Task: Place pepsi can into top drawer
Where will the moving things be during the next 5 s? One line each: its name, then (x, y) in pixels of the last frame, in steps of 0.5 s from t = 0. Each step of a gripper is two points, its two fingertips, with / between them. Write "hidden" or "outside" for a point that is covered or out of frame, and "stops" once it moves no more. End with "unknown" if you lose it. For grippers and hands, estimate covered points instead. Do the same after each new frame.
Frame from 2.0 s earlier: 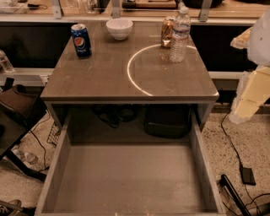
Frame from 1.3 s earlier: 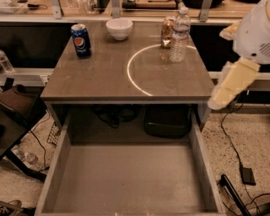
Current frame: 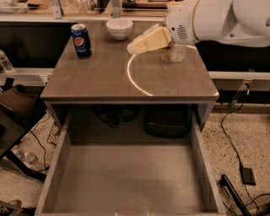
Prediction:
robot gripper with cream fingers: (130, 49)/(168, 5) (122, 47)/(160, 4) (105, 44)/(140, 7) (91, 43)/(126, 14) (81, 45)/(114, 19) (73, 45)/(106, 20) (65, 44)/(98, 20) (62, 43)/(89, 23) (64, 38)/(76, 27) stops

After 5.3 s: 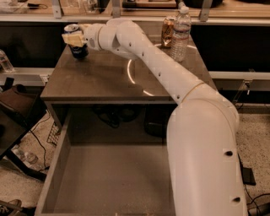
blue Pepsi can: (76, 41) (86, 37) (98, 43) (114, 58) (129, 80) (145, 102) (138, 118) (121, 130) (102, 145) (98, 155) (98, 161)
robot gripper with cream fingers: (63, 36)/(75, 27) (72, 31)/(86, 20) (84, 37)/(100, 24) (99, 53)/(115, 37) (115, 76)/(129, 59) (131, 100)/(143, 81) (125, 118)/(136, 97) (109, 132)/(117, 111) (91, 148)/(97, 126) (89, 161)/(92, 138) (90, 167)/(91, 144)

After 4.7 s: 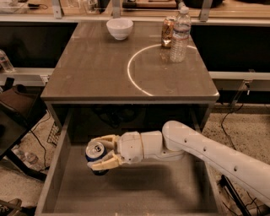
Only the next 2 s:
blue Pepsi can: (97, 159) (98, 162) (101, 165) (104, 167) (107, 170)
robot gripper with cream fingers: (89, 165)/(90, 142) (91, 169)/(91, 146) (92, 174)/(91, 145) (93, 179)/(91, 142) (94, 184)/(91, 140)

